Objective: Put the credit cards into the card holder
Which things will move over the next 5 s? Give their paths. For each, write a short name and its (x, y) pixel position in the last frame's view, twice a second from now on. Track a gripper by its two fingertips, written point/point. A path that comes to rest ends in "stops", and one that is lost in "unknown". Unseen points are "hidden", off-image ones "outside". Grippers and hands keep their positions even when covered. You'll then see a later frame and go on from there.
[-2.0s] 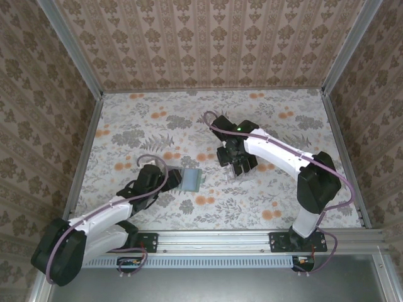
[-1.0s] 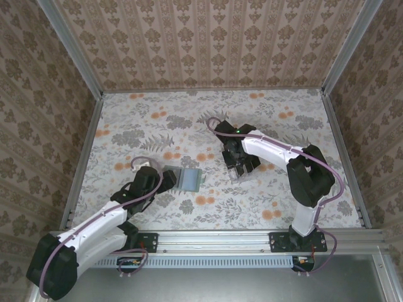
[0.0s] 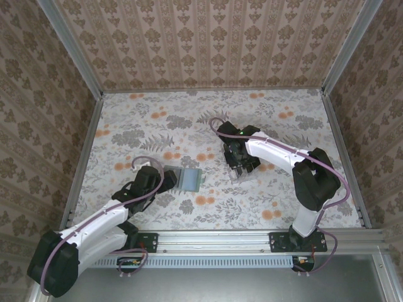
black credit card: (237, 165) (232, 159) (229, 154) (228, 154) (228, 155) (228, 156) (222, 158) (208, 164) (195, 171) (192, 173) (190, 172)
robot's left gripper: (153, 183)/(171, 175) (153, 183)/(171, 176) (156, 175)/(176, 169) (161, 174)/(181, 169) (161, 177)/(180, 172) (163, 179)/(183, 175) (157, 179)/(178, 174) (152, 178)/(173, 175) (151, 181)/(172, 178) stops
robot's right gripper: (236, 165)/(241, 163) (237, 163)/(238, 163) (232, 154)/(233, 154) (233, 159)/(234, 159) (232, 159)/(233, 159) (233, 160)/(233, 160) (227, 163)/(227, 163) (208, 167)/(208, 167) (198, 170)/(198, 170) (195, 173)/(195, 173) (193, 172)/(193, 172)

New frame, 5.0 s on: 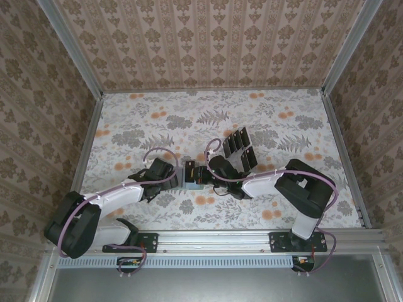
black credit card: (190, 172) (190, 172) (188, 172) (190, 174) (188, 174) (187, 175) (187, 176) (186, 178) (185, 179) stops
robot's right gripper: (193, 172)/(193, 172) (193, 173)/(193, 173) (191, 173)/(191, 173) (192, 174)/(193, 174) (191, 173)/(192, 174) (191, 175)/(191, 175) (189, 176)/(190, 176) (190, 178)/(190, 178) (189, 180)/(189, 180) (186, 179)/(186, 179) (182, 177)/(187, 179)

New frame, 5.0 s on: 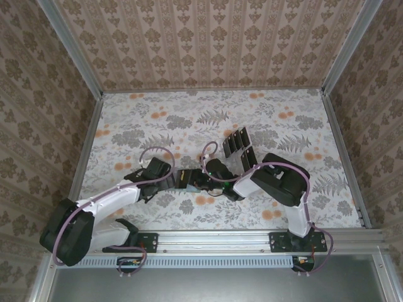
black credit card: (182, 179) (184, 179) (183, 180) (180, 179) (182, 179) (187, 179) (191, 180) (189, 180) (185, 181) stops
teal card holder with clear sleeves: (181, 179) (183, 180) (183, 180) (181, 179) (184, 179) (188, 180) (191, 180) (191, 180) (188, 181) stops
robot's left gripper: (146, 184)/(167, 179) (147, 183)/(168, 177) (150, 182)/(170, 176) (152, 181)/(172, 175) (156, 179)/(176, 173) (160, 179)/(180, 173) (158, 179)/(178, 173) (153, 182)/(173, 175) (153, 183)/(173, 176) (151, 183)/(171, 176) (148, 183)/(168, 176)
robot's right gripper: (182, 177)/(187, 179) (185, 178)/(190, 180) (189, 180)/(190, 181) (185, 179)/(185, 179) (184, 177)/(189, 179) (187, 177)/(193, 179) (190, 178)/(198, 179) (189, 180)/(197, 181) (182, 182)/(191, 182) (183, 186)/(192, 185) (183, 186)/(192, 185)

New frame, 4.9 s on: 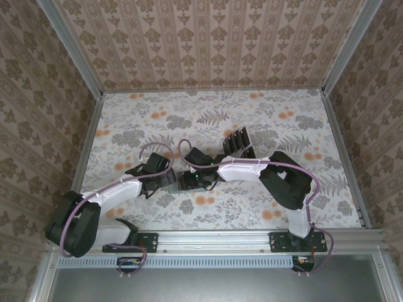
black credit card: (184, 181) (182, 181) (181, 181) (181, 181) (181, 181) (180, 181) (180, 181) (179, 181) (178, 181) (175, 181) (173, 181)
robot's left gripper: (148, 182)/(169, 176) (147, 184)/(168, 177) (147, 184)/(168, 177) (144, 184)/(165, 177) (143, 187)/(164, 179) (143, 187)/(163, 179) (143, 187)/(163, 179) (141, 189)/(161, 180) stops
robot's right gripper: (183, 186)/(192, 185) (180, 184)/(189, 183) (178, 184)/(187, 183) (180, 179)/(190, 178) (180, 179)/(189, 178) (176, 179)/(185, 178) (176, 178)/(185, 177) (179, 180)/(188, 179) (177, 184)/(186, 183) (173, 184)/(183, 183) (171, 184)/(180, 183)

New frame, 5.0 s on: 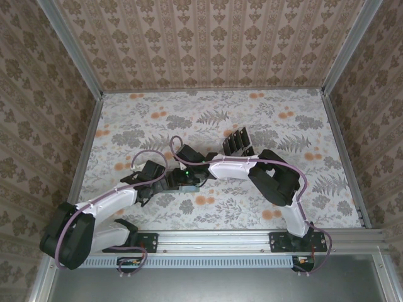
robot's left gripper: (140, 191)/(161, 182) (139, 188)/(159, 179) (137, 185)/(158, 175) (140, 185)/(161, 177) (141, 185)/(162, 177) (143, 186)/(164, 179) (144, 188)/(166, 182) (144, 189)/(166, 183) (144, 189)/(166, 183) (148, 189)/(169, 184) (152, 188)/(173, 184)
robot's right gripper: (171, 184)/(180, 183) (172, 183)/(183, 182) (177, 175)/(188, 175) (185, 171)/(195, 170) (184, 173)/(194, 172) (187, 176)/(197, 174) (185, 178)/(195, 176) (186, 175)/(195, 173) (182, 175)/(191, 173) (178, 179)/(187, 178) (177, 179)/(186, 178)

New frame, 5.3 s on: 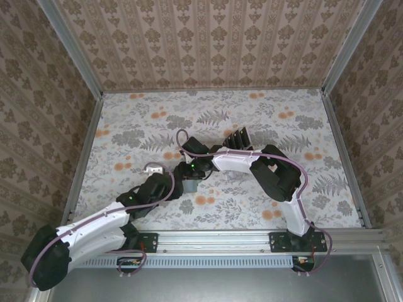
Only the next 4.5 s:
robot's left gripper: (157, 185)/(178, 184) (158, 187)/(179, 186) (154, 188)/(175, 186) (154, 188)/(175, 186) (154, 188)/(175, 186) (154, 188)/(175, 185) (148, 185)/(169, 180) (142, 187)/(163, 179) (143, 186)/(165, 180) (146, 178)/(167, 172)
robot's right gripper: (176, 178)/(186, 178) (176, 178)/(186, 178) (177, 177)/(187, 177) (179, 175)/(189, 176) (180, 178)/(190, 179) (179, 177)/(189, 178) (172, 174)/(182, 175) (161, 174)/(171, 175) (175, 154)/(186, 154) (224, 156)/(234, 154)

